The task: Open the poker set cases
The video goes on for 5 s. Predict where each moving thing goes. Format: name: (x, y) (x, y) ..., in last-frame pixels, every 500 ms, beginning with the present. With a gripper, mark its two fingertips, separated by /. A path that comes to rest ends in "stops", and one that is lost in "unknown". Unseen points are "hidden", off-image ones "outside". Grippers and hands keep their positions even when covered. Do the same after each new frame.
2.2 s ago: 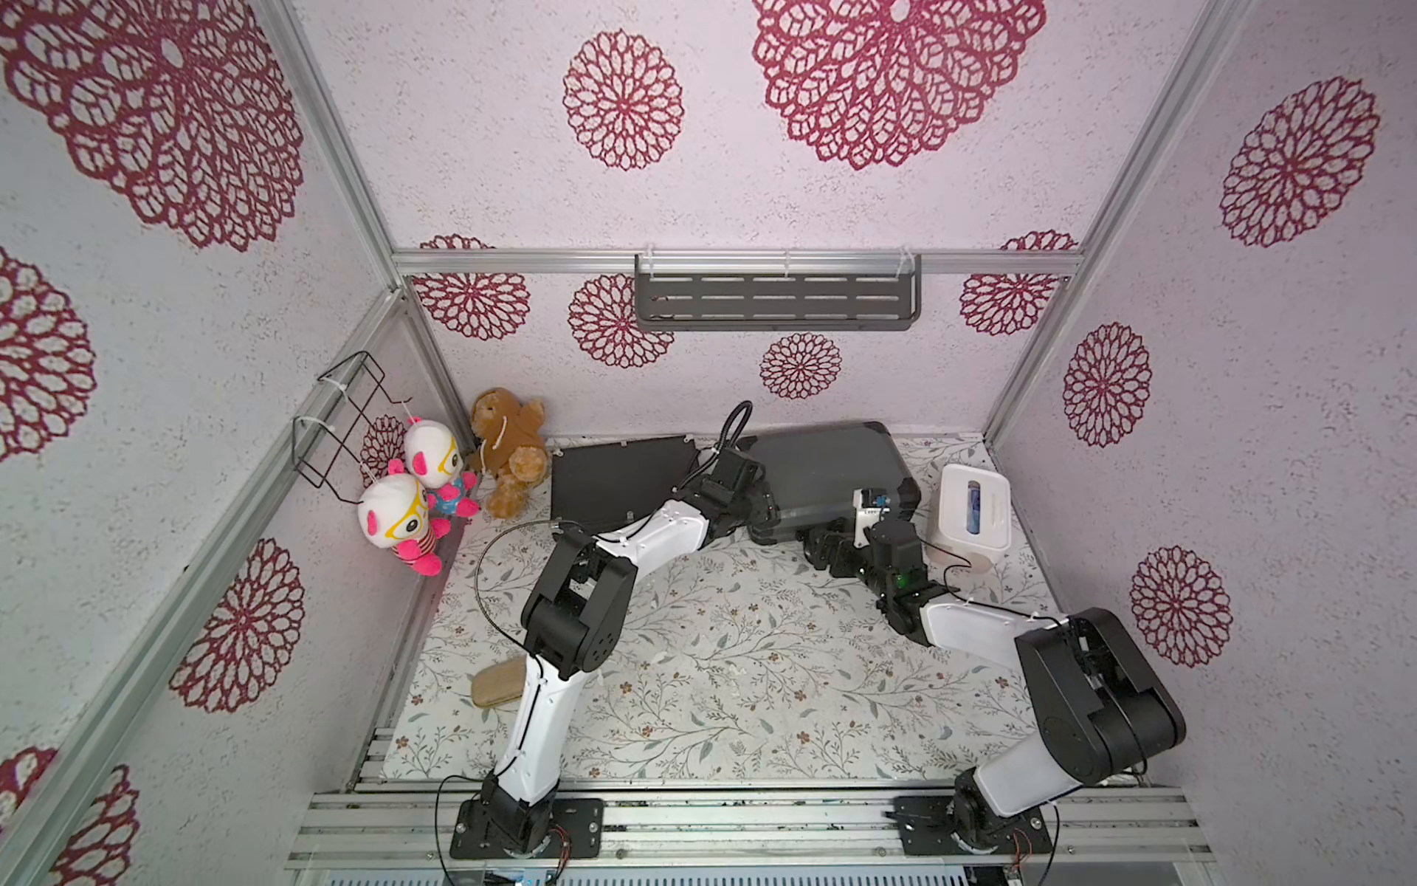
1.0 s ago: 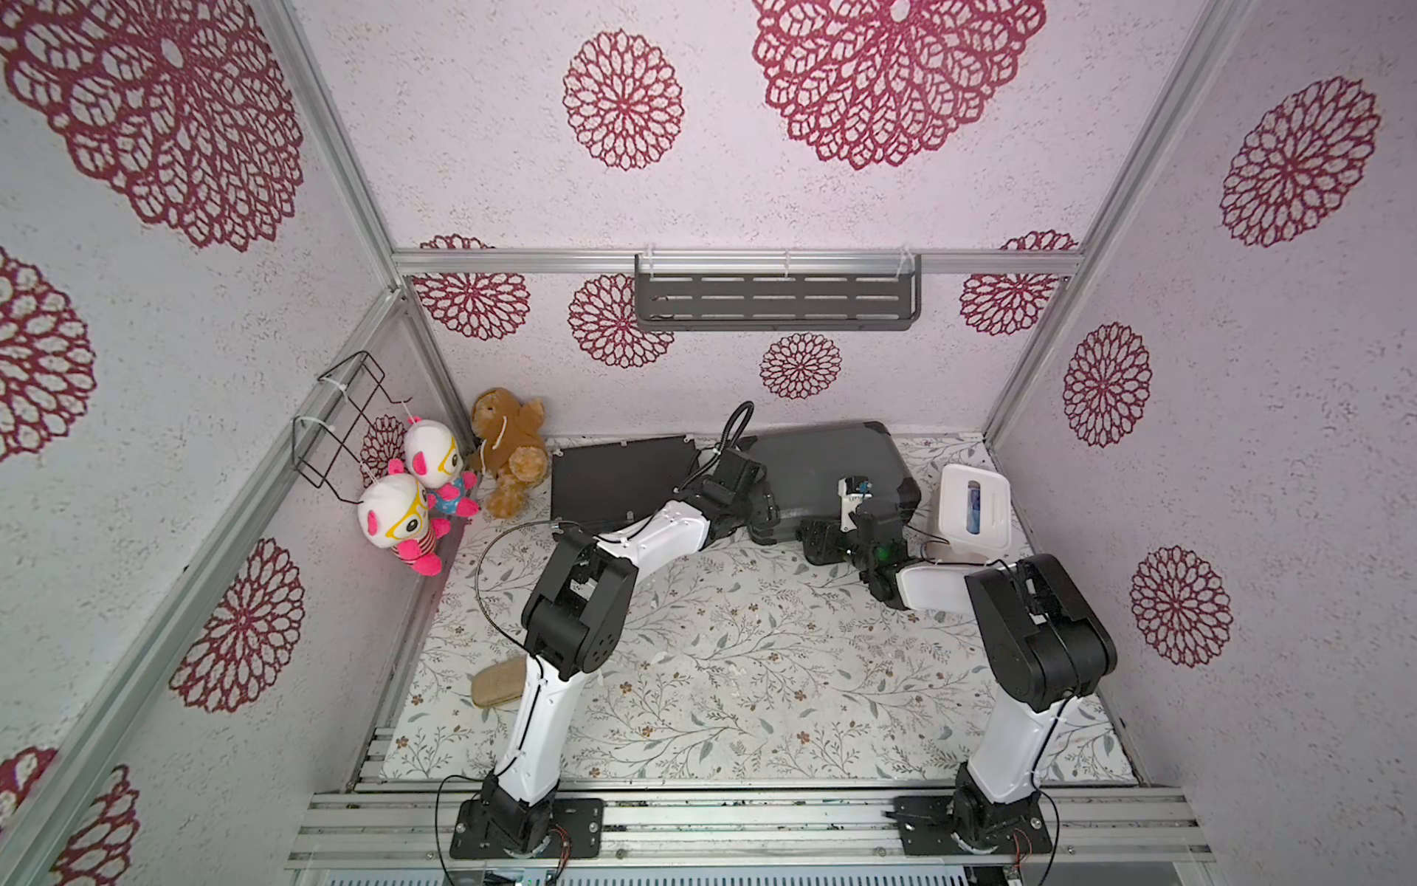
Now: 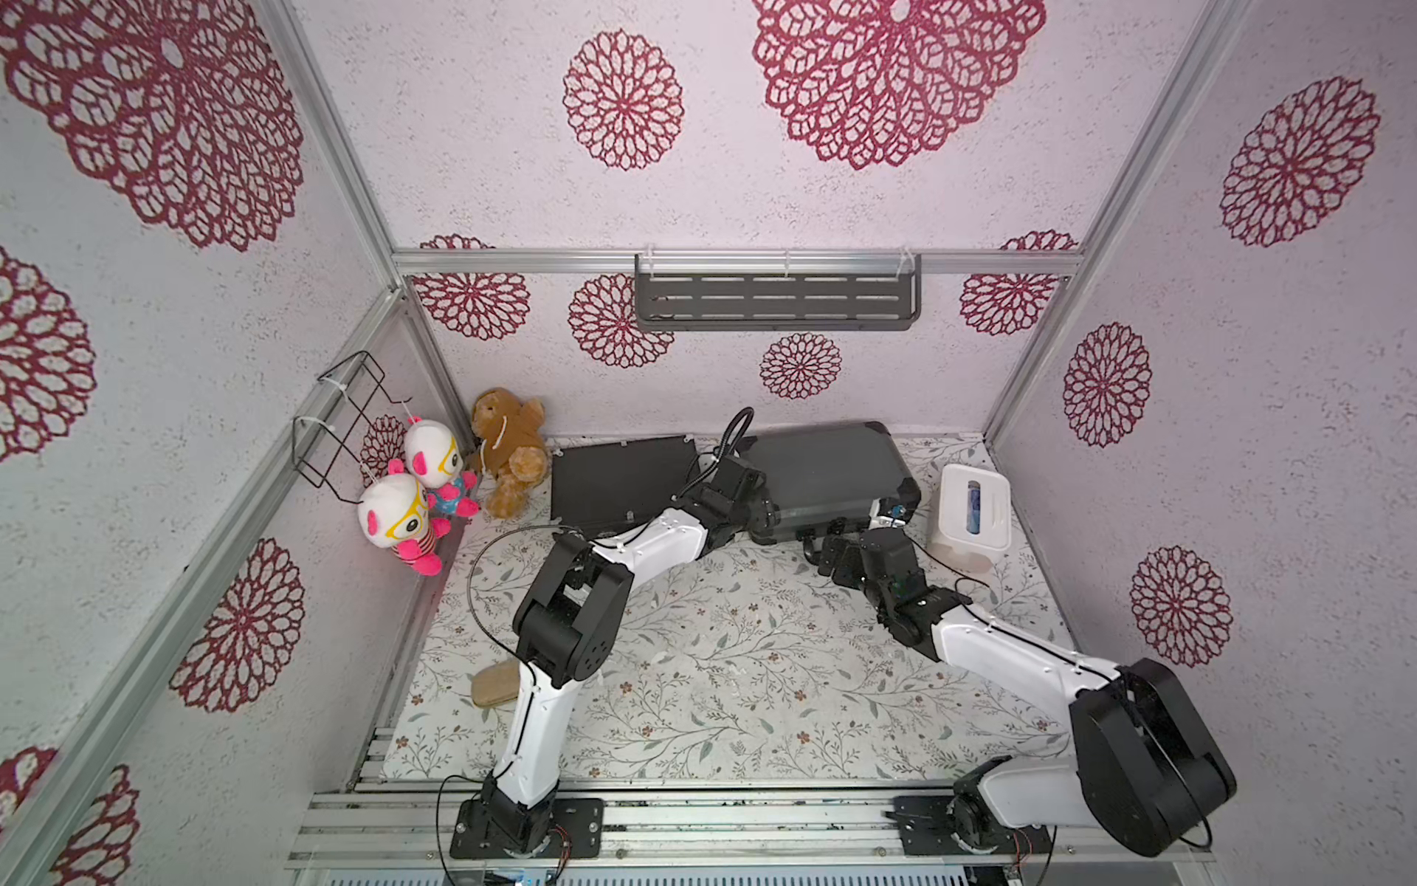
dark grey poker case with rounded corners: (826, 483) (826, 483) (826, 483) (826, 483) (826, 483) (826, 483) (826, 483) (826, 481) (824, 465) (819, 445) (817, 439)
robot's left gripper: (732, 515)/(769, 508) (715, 556)/(759, 562) (686, 565)/(732, 567) (684, 557)/(730, 556) stops
robot's right gripper: (825, 542)/(873, 555) (861, 566)/(908, 591) (844, 535)/(881, 566) (829, 493)/(851, 529) (831, 476)/(845, 512) (844, 477)/(850, 505) (834, 480)/(850, 512) (822, 456)/(847, 486) (816, 374)/(842, 404) (804, 357)/(832, 387) (801, 392)/(831, 421)

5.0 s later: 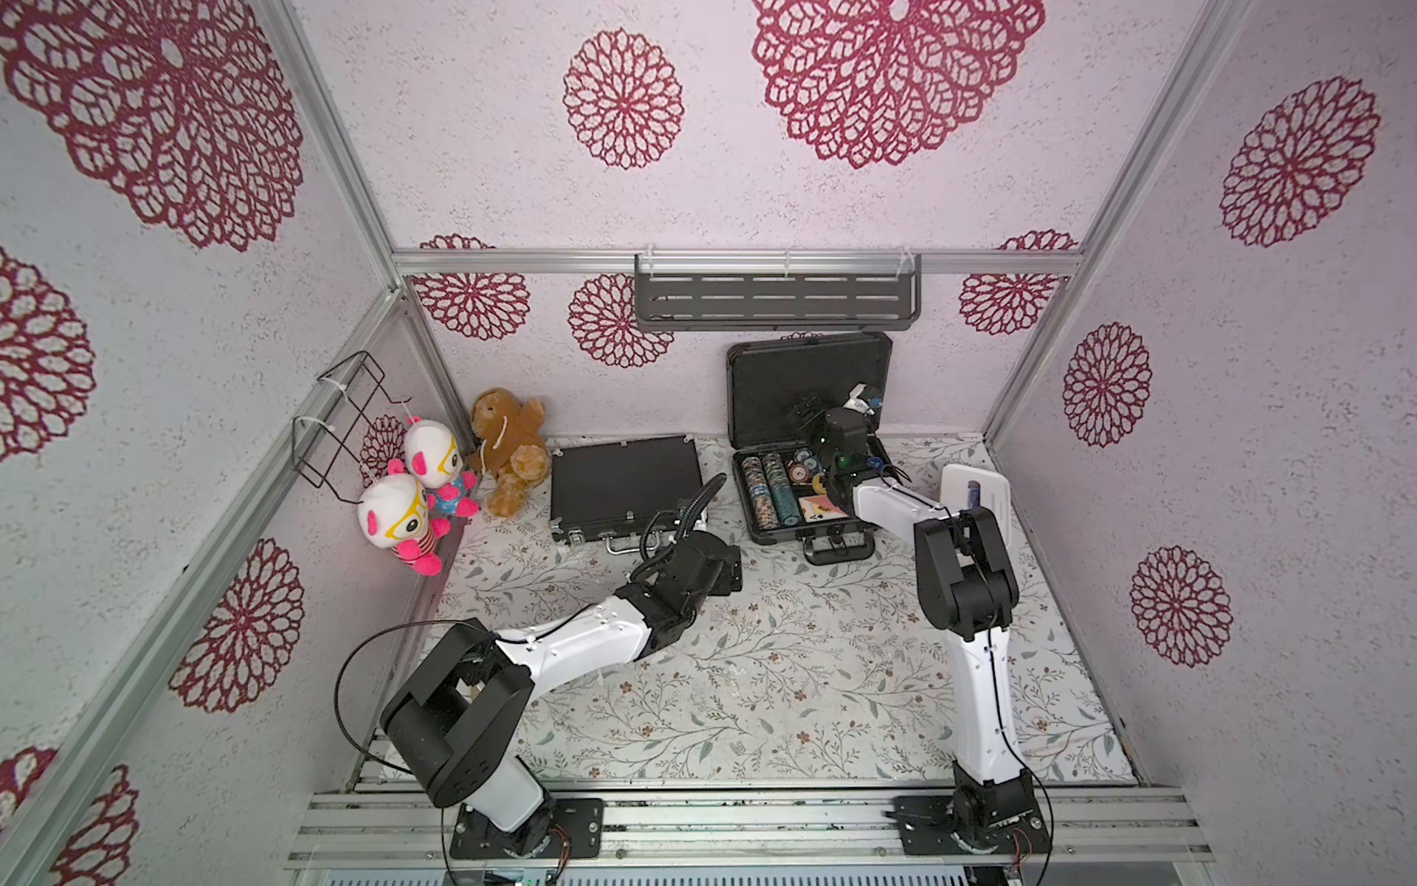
robot's left gripper: (687, 550)/(734, 550) (674, 548)/(724, 546) (600, 564)/(645, 543) (581, 602)/(628, 584) (558, 629)/(607, 611) (557, 634)/(605, 613) (550, 629)/(598, 602) (528, 609)/(565, 575) (524, 601)/(556, 565) stops
robot's right gripper: (801, 392)/(831, 421) (793, 453)/(840, 471) (824, 562)/(879, 578) (777, 592)/(828, 607) (684, 558)/(730, 571) (668, 529)/(710, 543) (659, 532)/(693, 549) (648, 532)/(673, 548) (634, 528)/(657, 542) stops

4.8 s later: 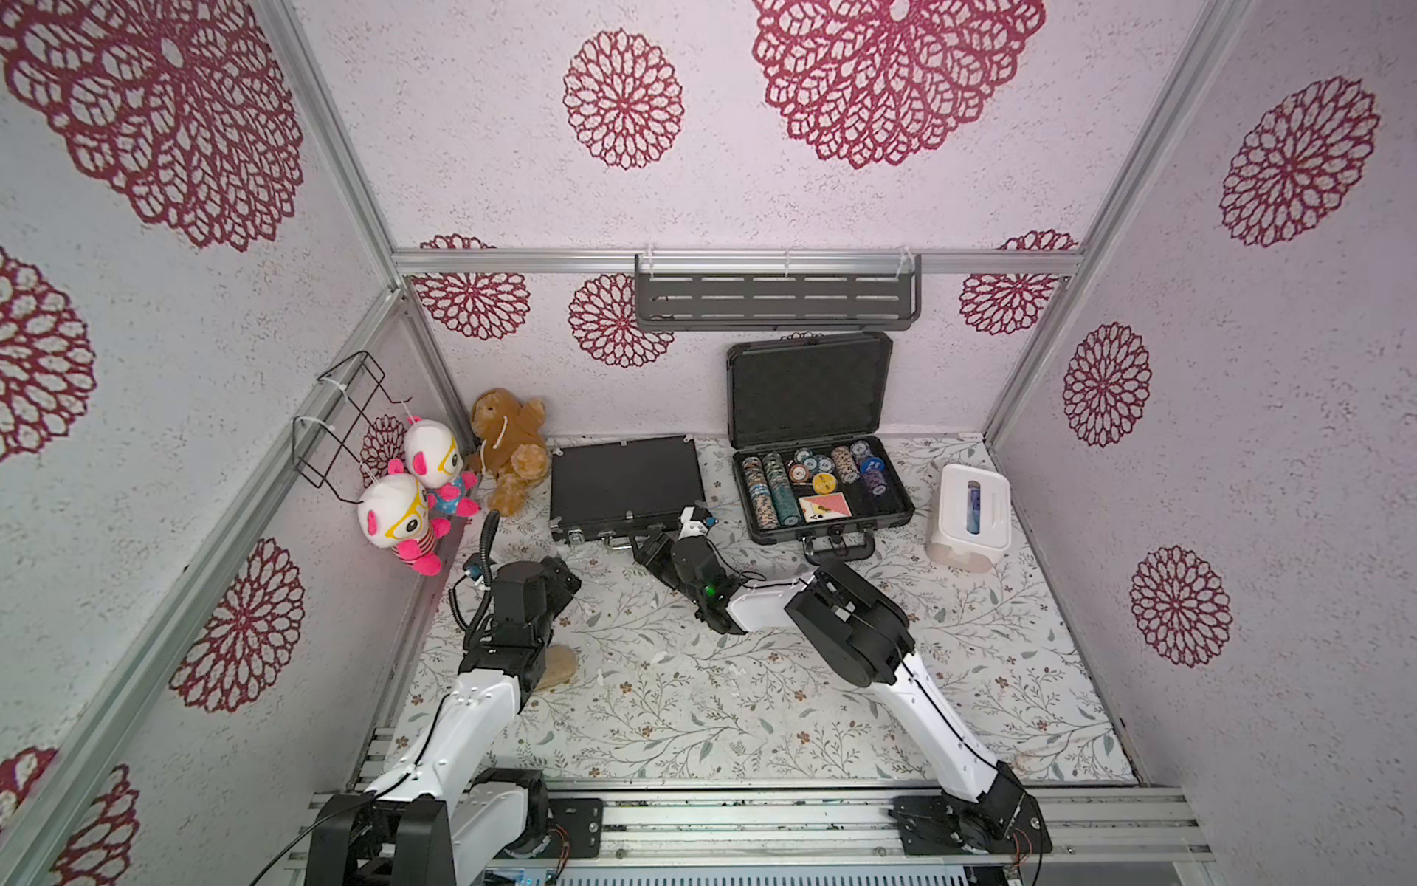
black poker case with silver handle: (627, 487) (627, 487) (627, 487) (629, 493) (637, 508) (634, 513) (629, 517) (623, 518) (613, 514) stops
robot's left gripper: (530, 597)/(560, 562) (527, 598)/(556, 561) (519, 602)/(548, 564) (513, 615)/(540, 575) (522, 620)/(551, 582) (547, 593)/(567, 558) (567, 578)/(576, 545) (560, 577)/(566, 544) (540, 583)/(548, 548) (539, 579)/(538, 548) (544, 566)/(538, 540)
robot's right gripper: (631, 534)/(647, 548) (643, 532)/(650, 544) (646, 531)/(650, 541) (644, 536)/(645, 540) (656, 557)/(657, 562) (646, 562)/(647, 567) (637, 568)/(638, 573) (632, 570)/(633, 575) (621, 557)/(623, 561) stops

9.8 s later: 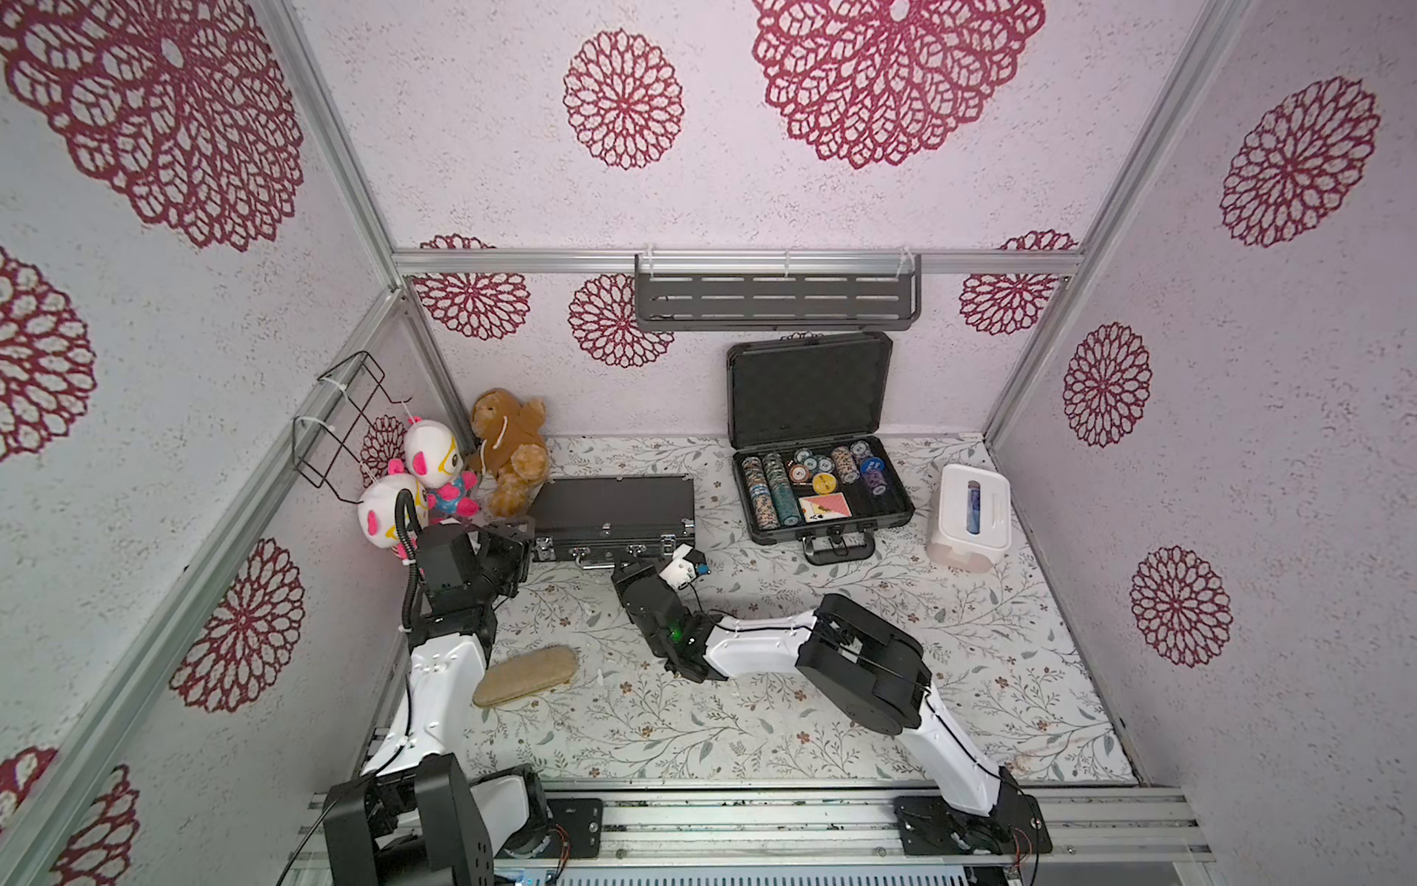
black poker case with silver handle: (611, 521) (618, 534) (609, 554) stops
robot's left gripper: (528, 539)/(531, 519) (541, 576)/(550, 555) (545, 581)/(554, 560) (542, 594)/(554, 568) (532, 622)/(553, 584) (522, 616)/(544, 575) (524, 605)/(544, 565) (528, 601)/(548, 561) (521, 587)/(548, 550) (579, 612)/(613, 587) (578, 623)/(616, 603)
robot's right gripper: (617, 554)/(619, 558) (631, 582)/(633, 588) (618, 610)/(620, 615) (607, 614)/(619, 630) (646, 626)/(672, 637) (686, 590)/(721, 582) (739, 608)/(776, 592) (745, 608)/(783, 591) (747, 599)/(787, 584) (758, 589)/(801, 578) (762, 588)/(805, 579)

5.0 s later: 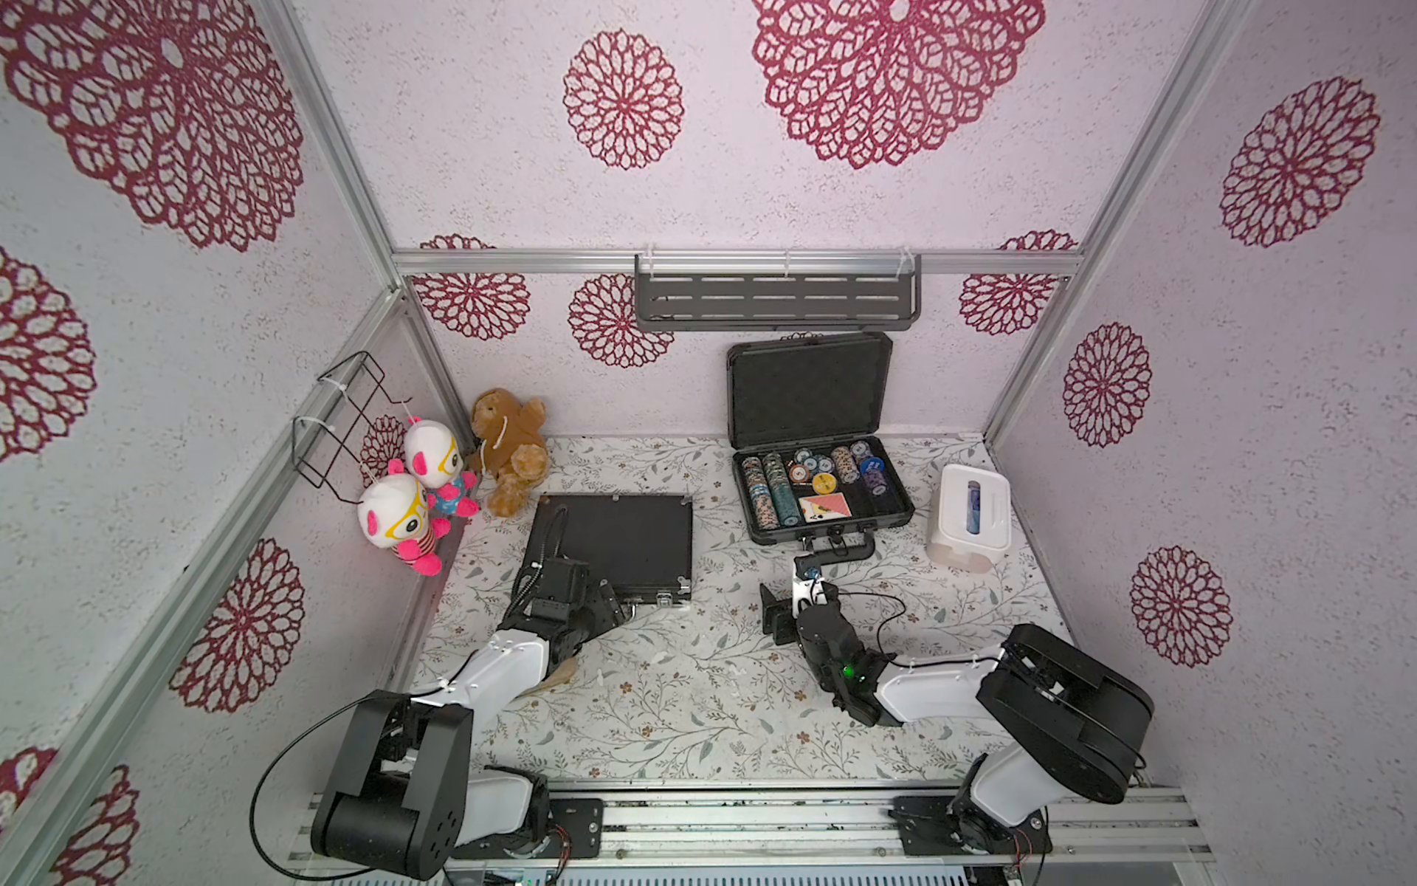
robot's left gripper: (578, 623)/(616, 603) (574, 622)/(609, 597) (577, 617)/(608, 591) (575, 607)/(600, 578) (558, 619)/(585, 584) (572, 616)/(596, 583) (580, 600)/(598, 568) (586, 603)/(598, 571) (592, 604)/(600, 576) (594, 609)/(600, 582) (594, 613)/(599, 591)

